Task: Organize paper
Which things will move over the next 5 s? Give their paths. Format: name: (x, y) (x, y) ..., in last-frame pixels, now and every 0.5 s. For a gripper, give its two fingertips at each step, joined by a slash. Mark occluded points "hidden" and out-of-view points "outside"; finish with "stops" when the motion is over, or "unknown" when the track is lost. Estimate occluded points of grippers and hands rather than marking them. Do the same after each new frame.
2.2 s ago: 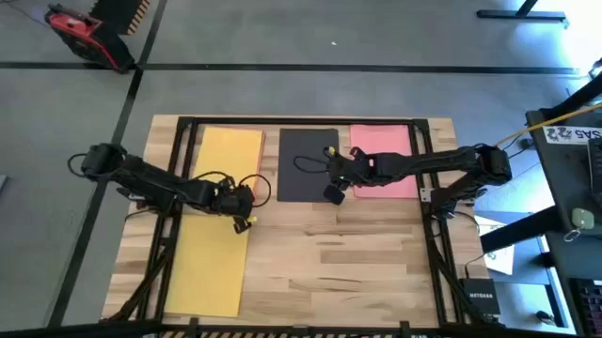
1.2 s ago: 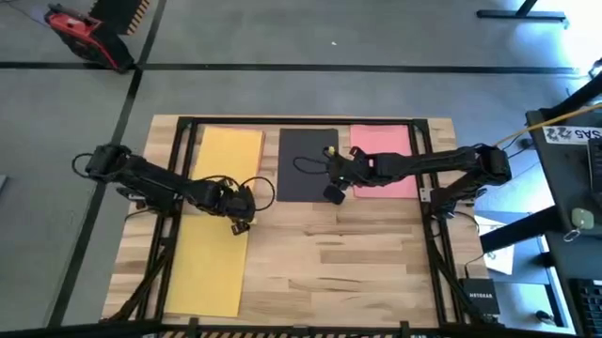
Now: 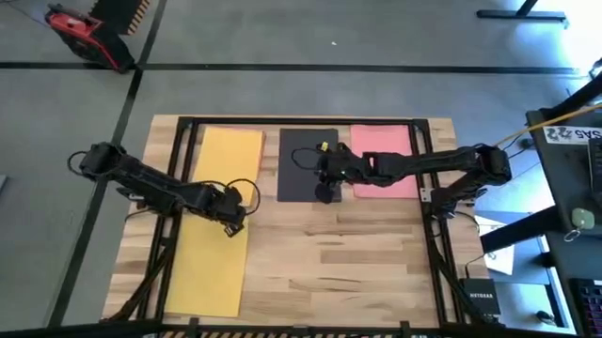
left gripper: (239, 210)/(239, 207) (237, 209)/(237, 206) (242, 210)/(242, 206) (245, 211)/(245, 207) (245, 211)/(245, 207) (244, 210)/(244, 207) (244, 211)/(244, 207) (244, 211)/(244, 207) (235, 208)/(235, 204) (222, 204)/(222, 200) (224, 206)/(224, 202)
right gripper: (329, 186)/(333, 163) (322, 184)/(325, 169) (321, 183)/(324, 171) (321, 183)/(324, 172) (321, 183)/(324, 172) (321, 183)/(324, 172) (320, 183)/(323, 172) (320, 184)/(323, 173) (315, 184)/(318, 173) (305, 186)/(307, 174) (288, 188)/(289, 177)

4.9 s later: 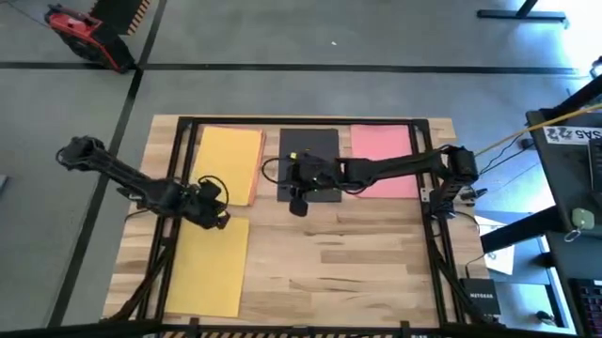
left gripper: (224, 207)/(224, 204) (227, 201)/(227, 197) (237, 199)/(237, 196) (246, 209)/(246, 206) (239, 223)/(239, 220) (227, 227)/(227, 224) stops
right gripper: (288, 188)/(289, 177) (287, 188)/(288, 177) (287, 188)/(288, 177) (284, 192)/(285, 180) (277, 198)/(277, 184) (262, 201)/(262, 186) (260, 200)/(260, 185) (258, 196)/(258, 183) (258, 196)/(258, 187) (259, 195)/(259, 191) (258, 197)/(258, 194)

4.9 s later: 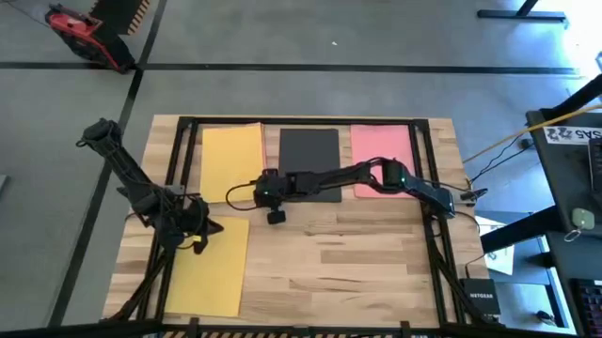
yellow paper sheet: (231, 163) (231, 169) (231, 168) (231, 165) (235, 189) (238, 215) (240, 234) (241, 247) (240, 252) (239, 254) (234, 255)
left gripper: (224, 230)/(224, 227) (225, 232)/(225, 229) (224, 231)/(224, 228) (223, 230)/(223, 227) (223, 215)/(223, 212) (224, 203)/(224, 200) (226, 202)/(226, 199) (228, 205)/(228, 202) (228, 216)/(229, 212) (236, 222)/(237, 219) (230, 227)/(231, 223)
right gripper: (259, 195)/(259, 192) (256, 203)/(256, 200) (256, 202)/(256, 199) (256, 200)/(256, 197) (250, 224)/(250, 221) (247, 249)/(247, 246) (249, 265)/(248, 262) (250, 277)/(250, 274) (251, 281)/(250, 278) stops

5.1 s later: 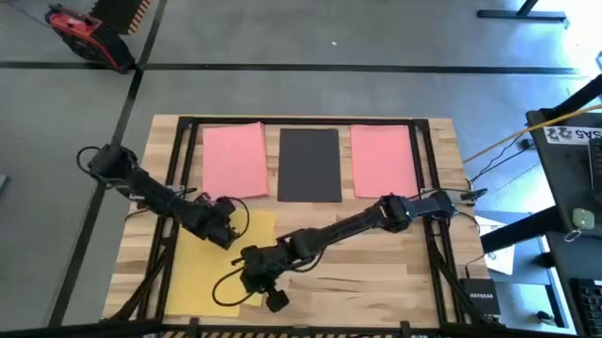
yellow paper sheet: (232, 255) (230, 257) (227, 258) (225, 259) (222, 260) (219, 261) (217, 261) (217, 260) (217, 261) (216, 263) (214, 265)
left gripper: (229, 228)/(229, 224) (224, 230)/(225, 226) (219, 231)/(221, 228) (214, 233)/(216, 230) (219, 229)/(221, 226) (224, 225)/(225, 221) (234, 219)/(235, 215) (244, 210)/(244, 207) (243, 211)/(243, 207) (241, 215)/(241, 211) (242, 226)/(242, 222)
right gripper: (251, 284)/(250, 279) (253, 278)/(252, 274) (256, 273)/(255, 268) (258, 268)/(257, 263) (255, 266)/(254, 262) (251, 265)/(251, 261) (256, 263)/(255, 255) (259, 265)/(258, 254) (260, 267)/(259, 255) (260, 267)/(259, 255) (265, 264)/(264, 252)

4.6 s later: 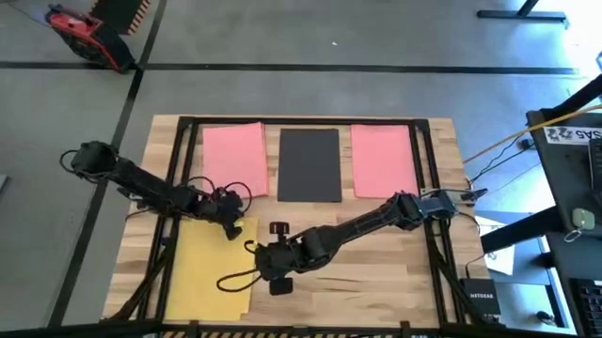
left gripper: (241, 216)/(241, 212) (242, 228)/(242, 225) (243, 241)/(244, 237) (245, 253)/(246, 249) (246, 263)/(247, 260) (246, 274)/(248, 271) (245, 276)/(247, 273) (242, 276)/(244, 273) (237, 280)/(239, 277) (226, 299)/(227, 297) (218, 311)/(220, 308)
right gripper: (261, 267)/(260, 255) (267, 264)/(266, 252) (273, 261)/(272, 248) (278, 259)/(277, 246) (282, 266)/(282, 253) (286, 272)/(287, 259) stops

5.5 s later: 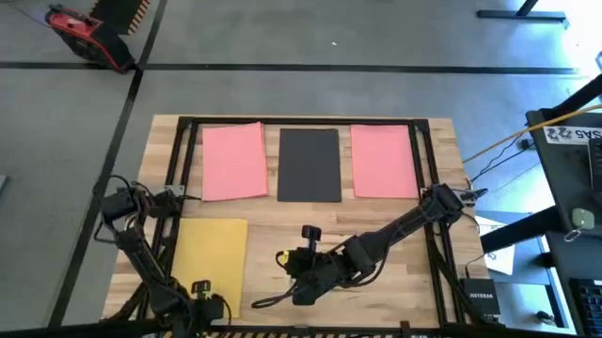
left gripper: (215, 312)/(217, 309) (215, 312)/(217, 309) (217, 314)/(219, 311) (230, 300)/(231, 297) (251, 251)/(251, 248) (252, 194)/(252, 191) (248, 177)/(249, 173) stops
right gripper: (291, 274)/(292, 261) (290, 275)/(291, 262) (290, 278)/(289, 265) (288, 278)/(287, 266) (285, 257)/(285, 247) (280, 200)/(281, 190) (275, 179)/(276, 169) (270, 187)/(269, 176) (266, 192)/(265, 183) (265, 194)/(264, 185) (264, 195)/(263, 188)

